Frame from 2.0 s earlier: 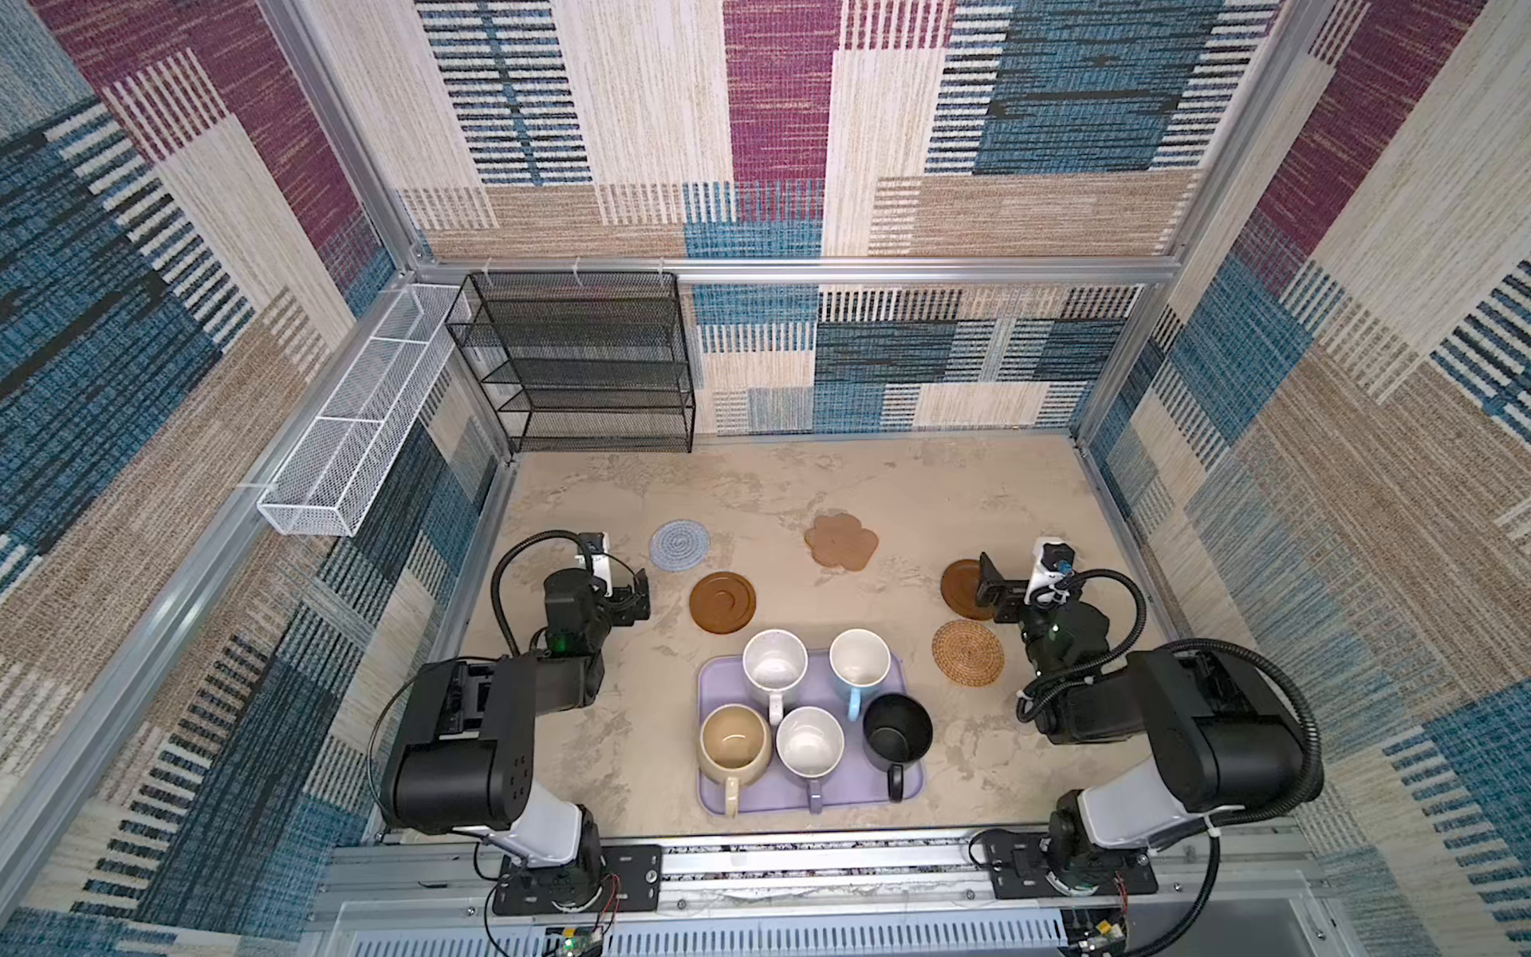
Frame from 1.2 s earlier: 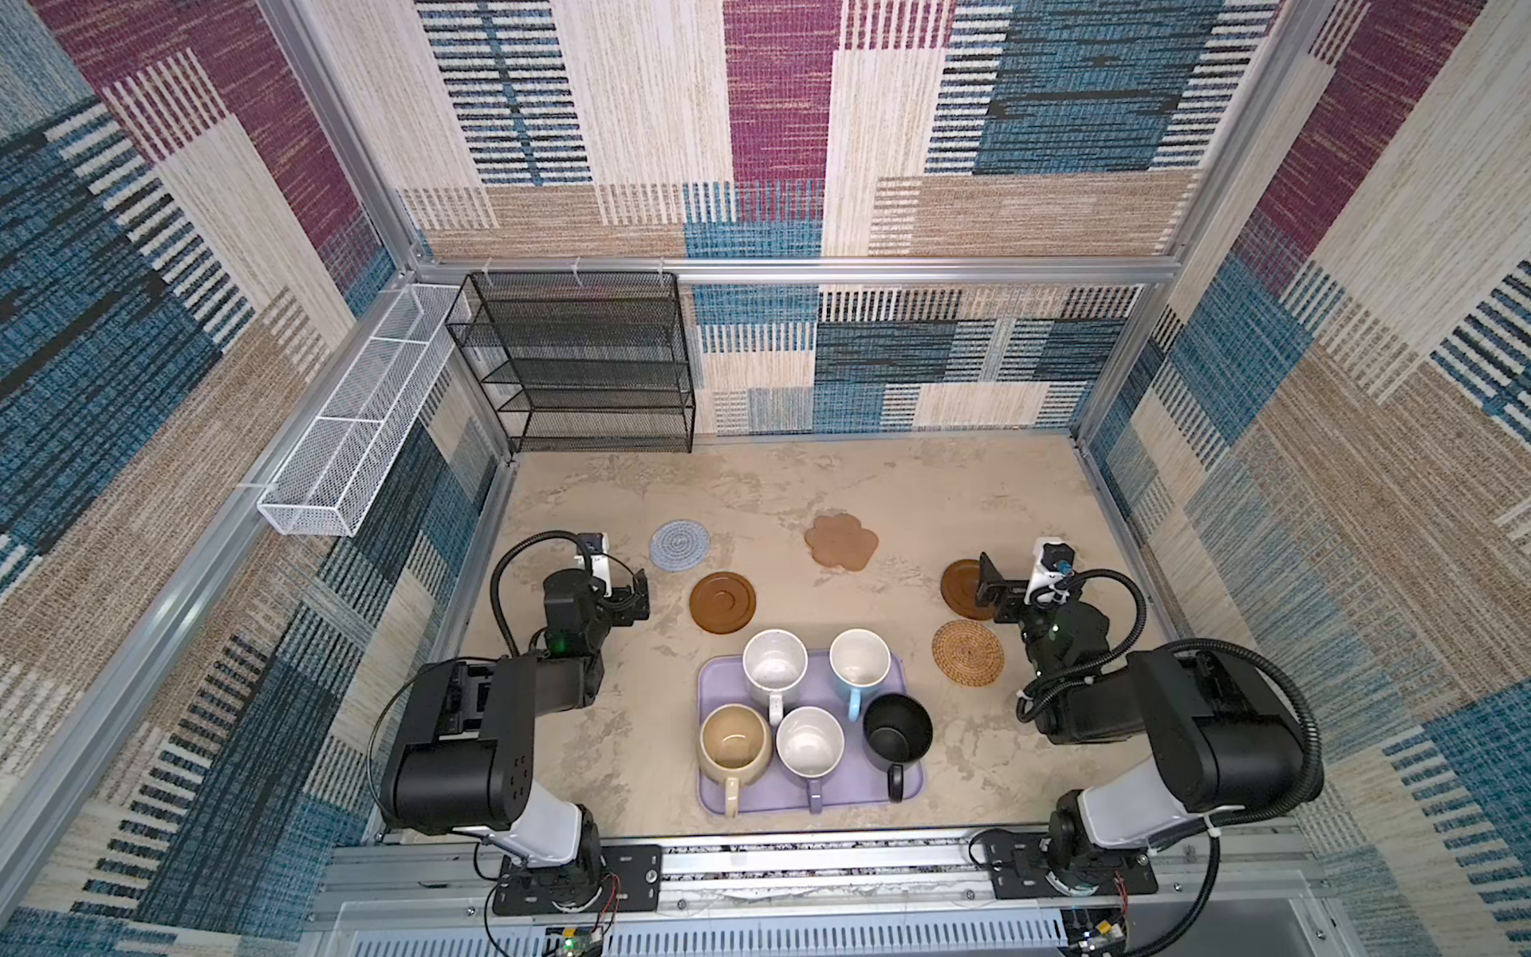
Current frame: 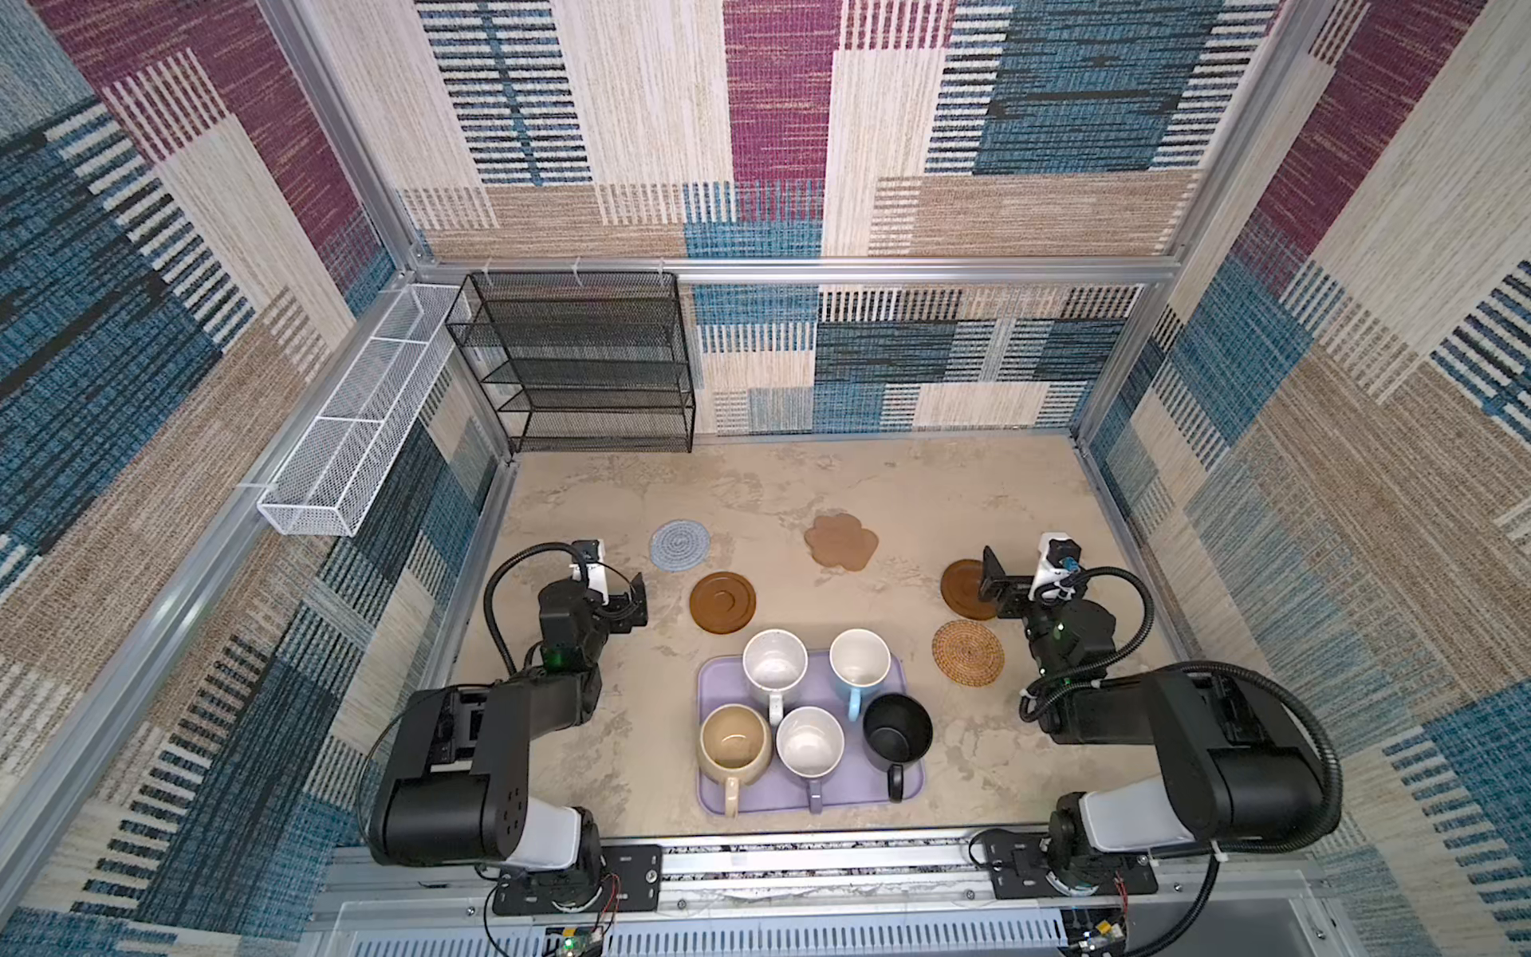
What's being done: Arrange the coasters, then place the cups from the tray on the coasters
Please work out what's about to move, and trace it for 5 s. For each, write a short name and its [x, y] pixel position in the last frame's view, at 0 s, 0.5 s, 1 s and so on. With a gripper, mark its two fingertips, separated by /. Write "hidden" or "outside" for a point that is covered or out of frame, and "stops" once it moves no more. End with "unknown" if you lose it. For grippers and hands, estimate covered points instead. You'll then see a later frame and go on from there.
robot's left gripper: [579, 577]/[638, 577] [567, 548]/[623, 531] [643, 546]/[696, 528] [637, 552]/[685, 539] [643, 548]/[675, 541] [644, 564]/[669, 558] [637, 544]/[670, 535] [669, 606]/[705, 593] [678, 623]/[709, 614] [702, 610]/[727, 603] [713, 586]/[732, 582]
robot's right gripper: [988, 549]/[1050, 549] [1022, 501]/[1084, 514] [925, 520]/[976, 515] [846, 537]/[894, 520] [820, 547]/[866, 526] [824, 549]/[871, 527] [830, 547]/[878, 525] [826, 552]/[873, 533] stops

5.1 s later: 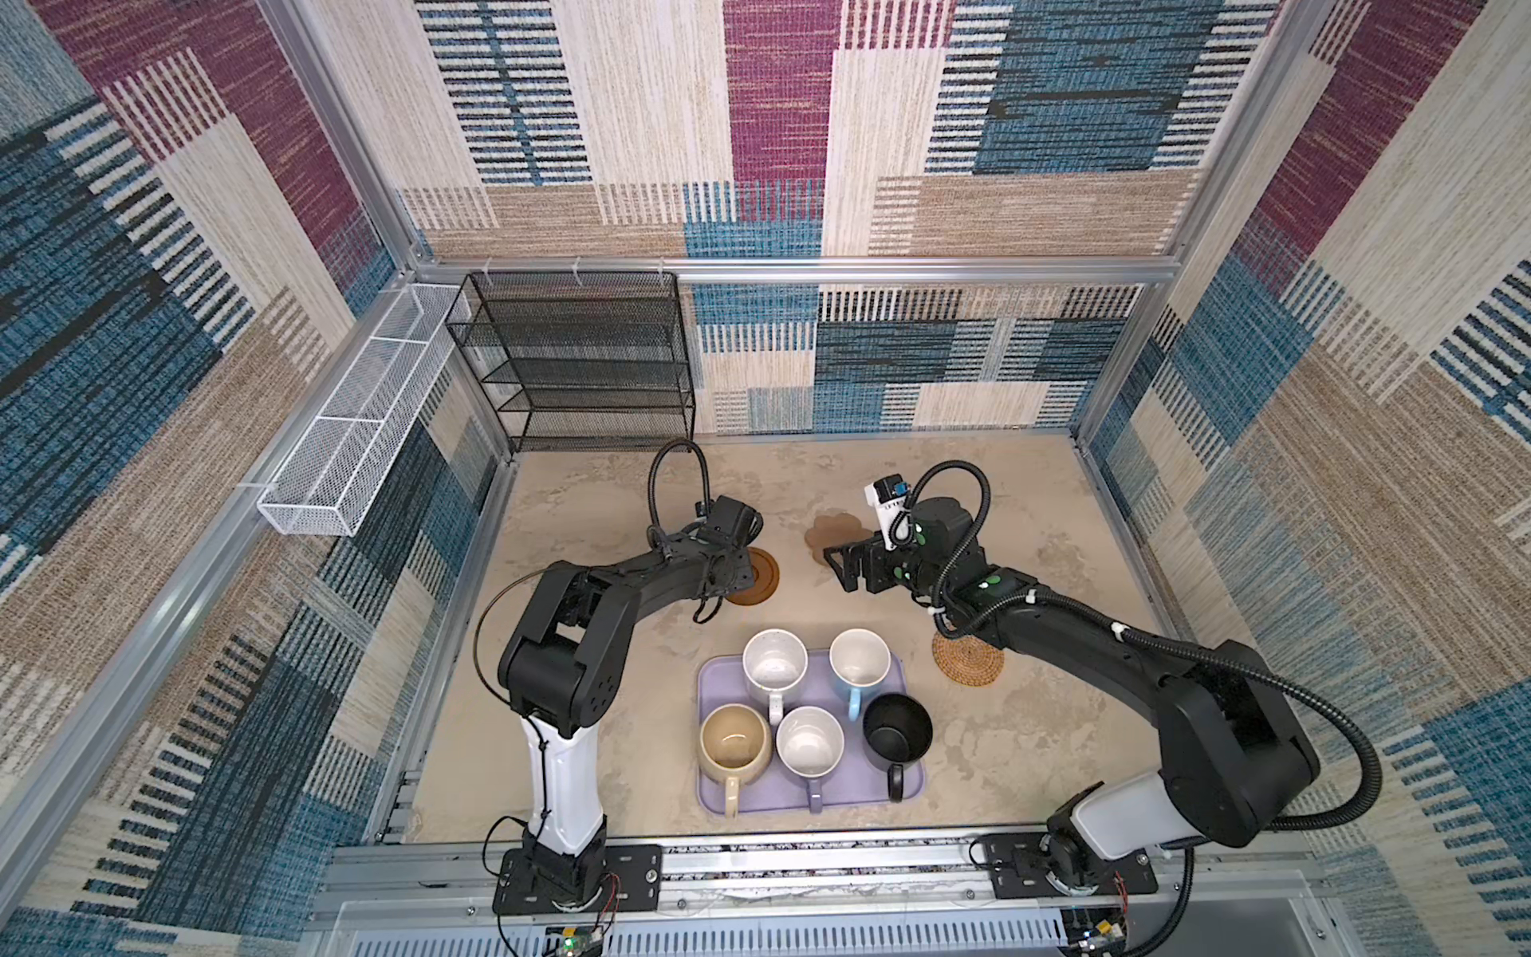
robot's left gripper: [716, 579]/[735, 575] [709, 566]/[728, 562] [696, 547]/[731, 538] [685, 569]/[737, 552] [717, 576]/[758, 559] [715, 578]/[756, 561] [717, 578]/[757, 560] [718, 579]/[759, 562] [718, 577]/[759, 560] [731, 571]/[774, 557] [761, 554]/[812, 550]
robot's right gripper: [825, 553]/[873, 537] [826, 557]/[875, 541] [825, 552]/[875, 536] [835, 527]/[886, 517] [847, 523]/[890, 515] [842, 532]/[876, 523] [829, 564]/[858, 554] [830, 549]/[859, 545] [824, 564]/[855, 563] [835, 550]/[869, 548] [881, 570]/[934, 567]

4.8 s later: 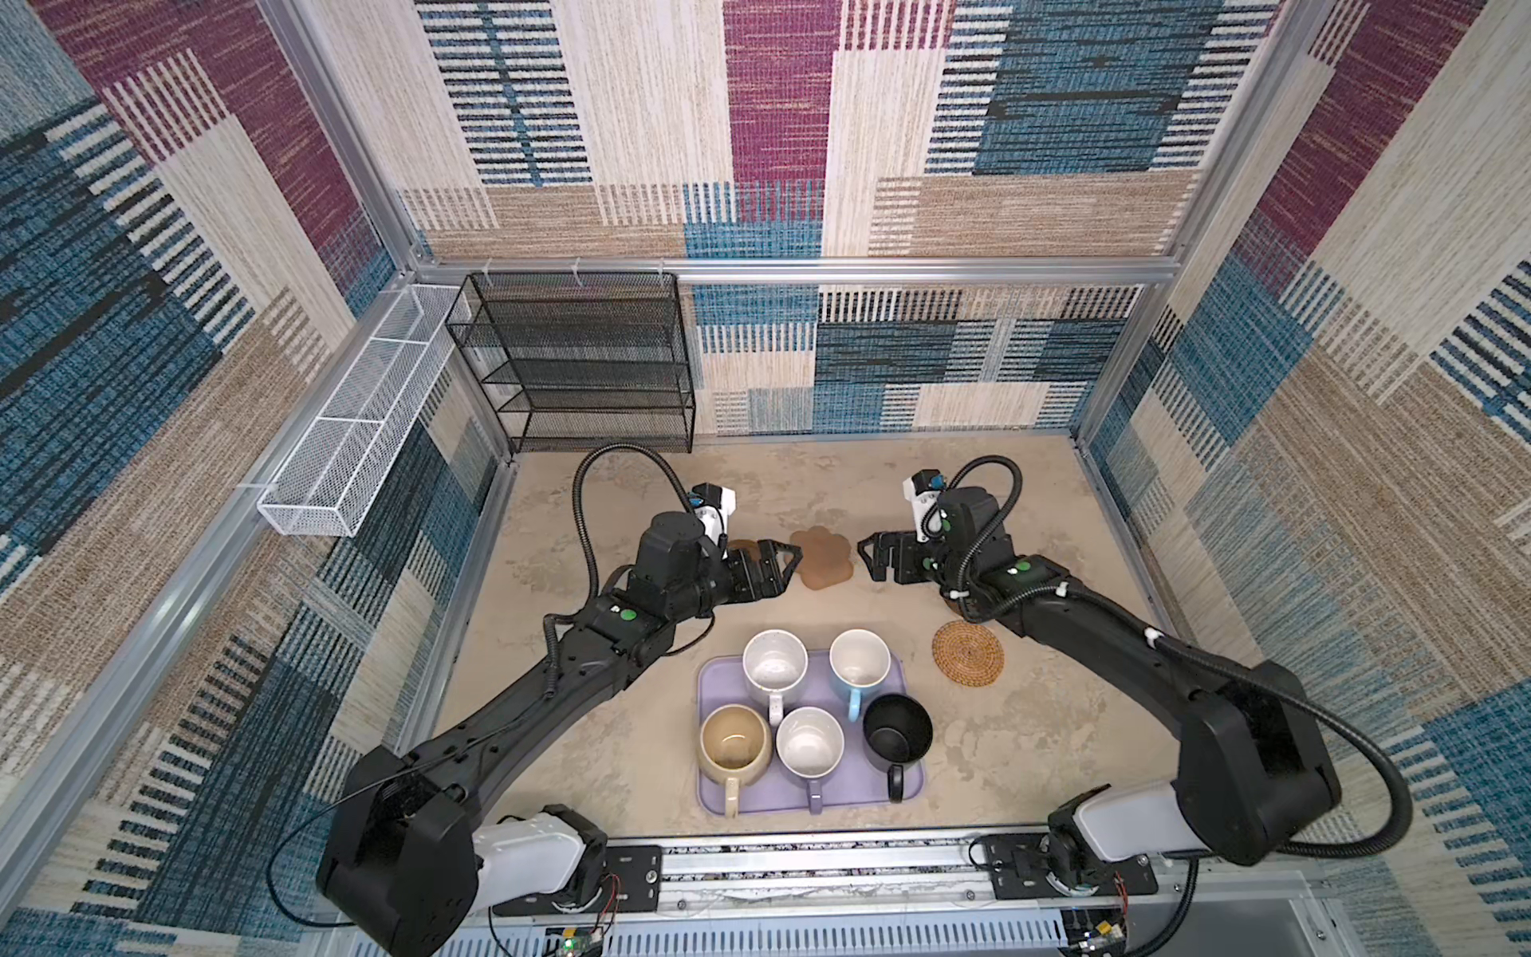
woven rattan coaster: [966, 653] [966, 653] [966, 653] [956, 650] [933, 624] [911, 584] [900, 564] stops
robot's left gripper: [749, 559]/[798, 551] [798, 560]/[848, 563] [823, 561]/[874, 565] [824, 567]/[878, 569] [819, 569]/[874, 571] [809, 566]/[863, 565] [799, 561]/[853, 559] [800, 558]/[854, 556] [810, 574]/[863, 574] [825, 574]/[878, 575] [827, 573]/[880, 574]
robot's right gripper: [860, 546]/[912, 542] [910, 597]/[964, 604] [917, 631]/[969, 642] [917, 640]/[963, 649] [896, 614]/[935, 621] [876, 575]/[913, 583] [868, 554]/[904, 562] [865, 526]/[907, 533] [906, 557]/[954, 567] [939, 574]/[979, 585] [941, 578]/[971, 585]

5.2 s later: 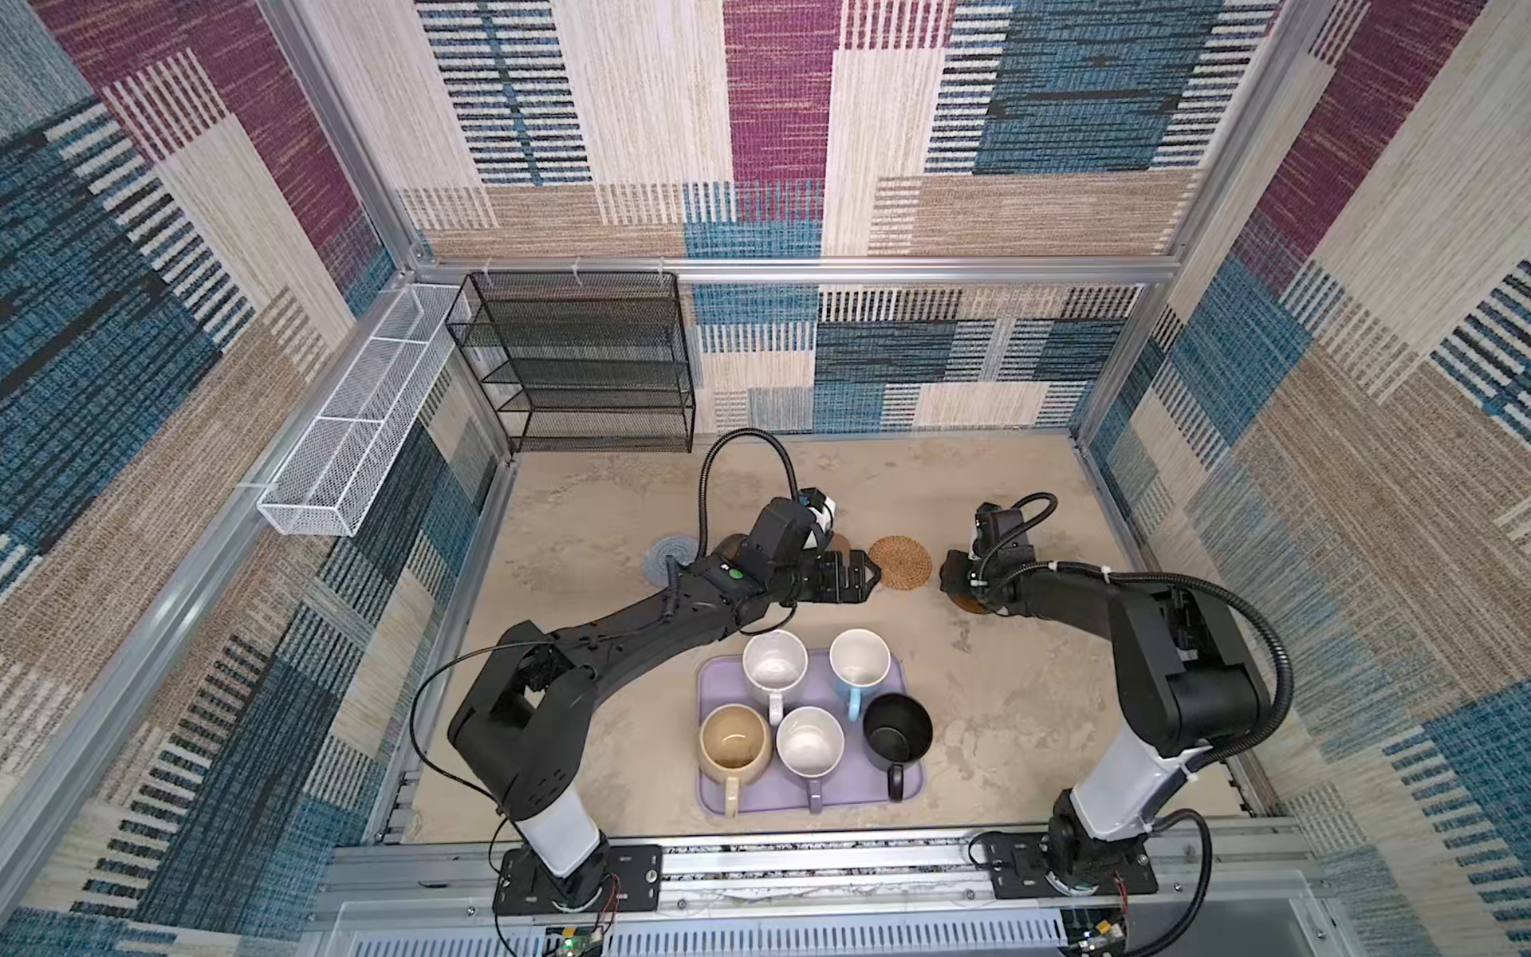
robot's left gripper: [827, 574]/[881, 574] [819, 569]/[874, 570] [811, 562]/[867, 564] [767, 573]/[825, 574] [733, 617]/[793, 618] [726, 680]/[782, 676] [749, 692]/[786, 688] [764, 701]/[789, 699] [767, 700]/[784, 699] [769, 704]/[780, 703] [759, 688]/[771, 687]
robot's right gripper: [940, 572]/[966, 578] [937, 553]/[961, 559] [933, 532]/[965, 539] [930, 511]/[983, 515] [898, 546]/[934, 535] [850, 590]/[881, 560] stops

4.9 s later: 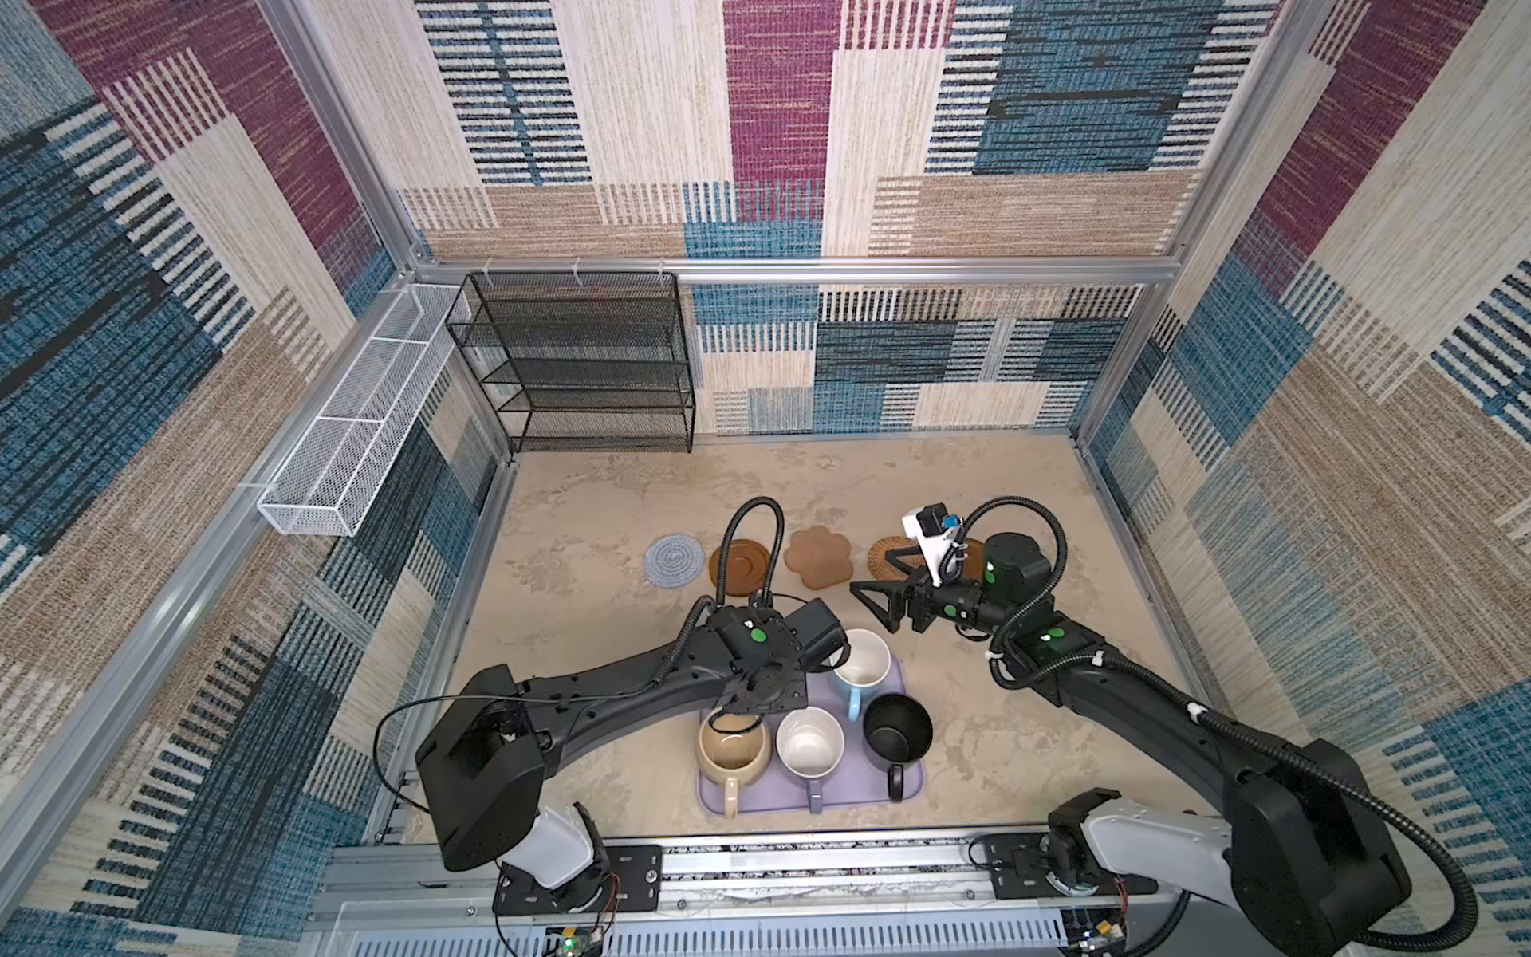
robot's left gripper: [762, 692]/[775, 691] [735, 658]/[747, 658] [678, 601]/[690, 600] [663, 567]/[674, 566] [668, 561]/[679, 560] [666, 573]/[677, 572] [666, 576]/[677, 574] [640, 577]/[691, 567] [655, 579]/[714, 563] [740, 620]/[787, 616] [745, 633]/[792, 626]
robot's right gripper: [851, 587]/[884, 557] [835, 591]/[865, 558] [785, 574]/[819, 544] [744, 567]/[782, 545] [745, 569]/[785, 548] [746, 570]/[786, 548] [747, 570]/[787, 549] [761, 565]/[805, 544] [830, 604]/[880, 591] [853, 672]/[882, 665] [844, 696]/[866, 693]

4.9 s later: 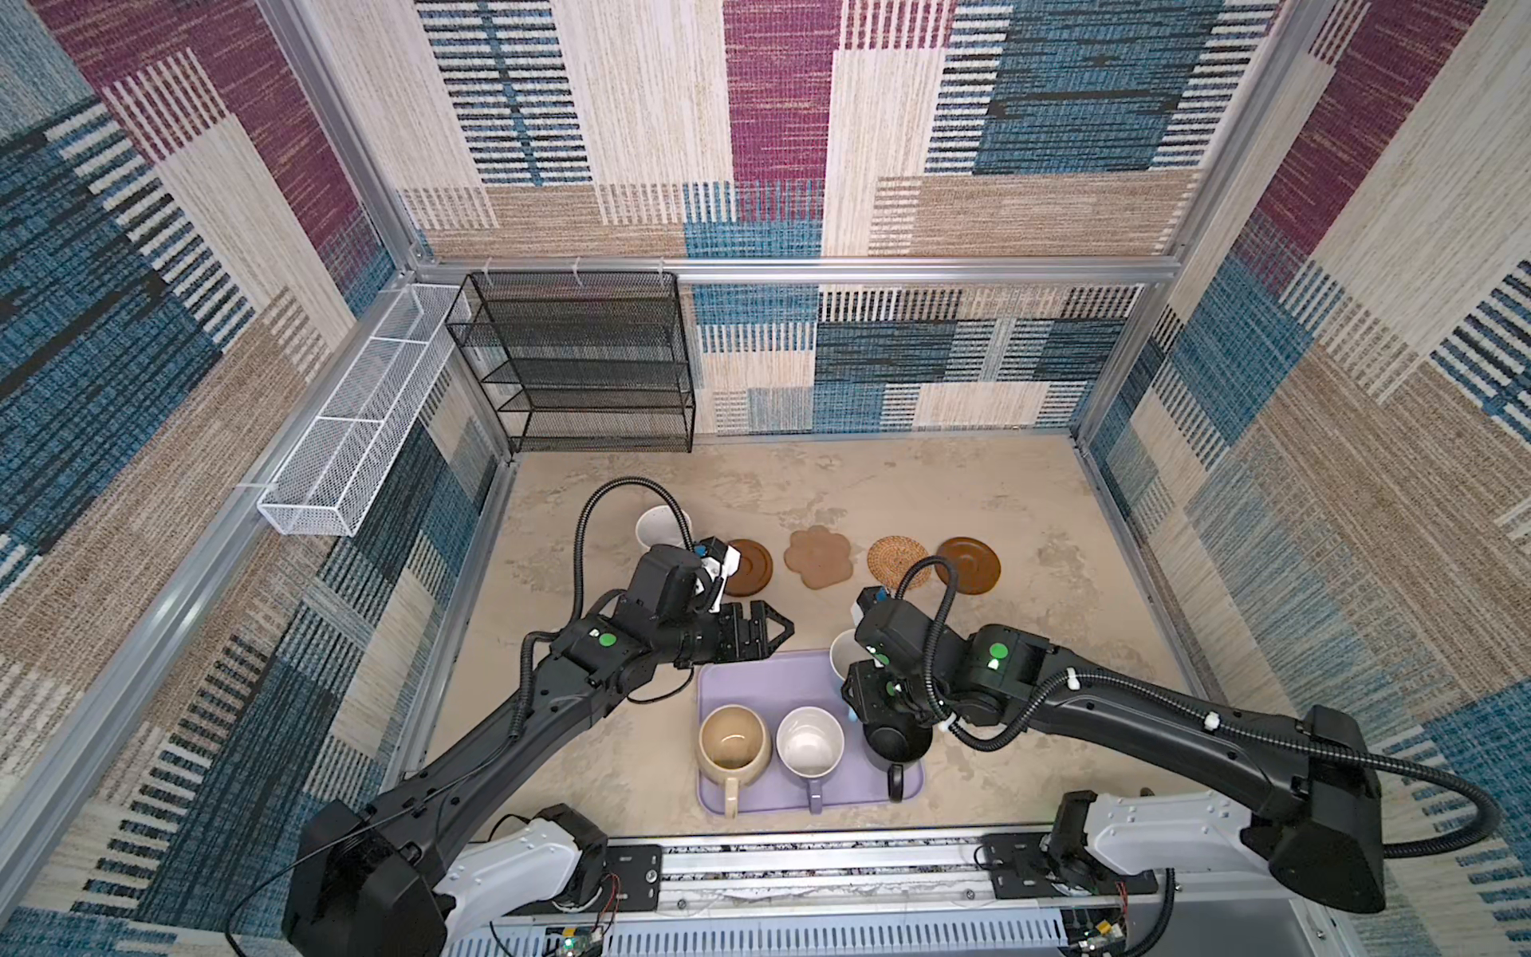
light blue mug: [859, 665] [859, 665] [859, 665] hidden [856, 658] [856, 651] [847, 624] [799, 565] [757, 536] [748, 539] [742, 541]
robot's left gripper: [745, 635]/[792, 629] [747, 634]/[795, 627] [750, 634]/[797, 626] [750, 633]/[797, 626] [752, 630]/[798, 623] [752, 630]/[798, 623] [744, 628]/[792, 620] [693, 600]/[743, 580] [662, 596]/[711, 570] stops
robot's right gripper: [843, 694]/[866, 689] [846, 696]/[866, 694] [848, 693]/[867, 691] [852, 689]/[866, 688] [854, 686]/[865, 685] [855, 684]/[866, 683] [845, 663]/[855, 662] [799, 599]/[808, 597] [755, 560]/[764, 558] stops

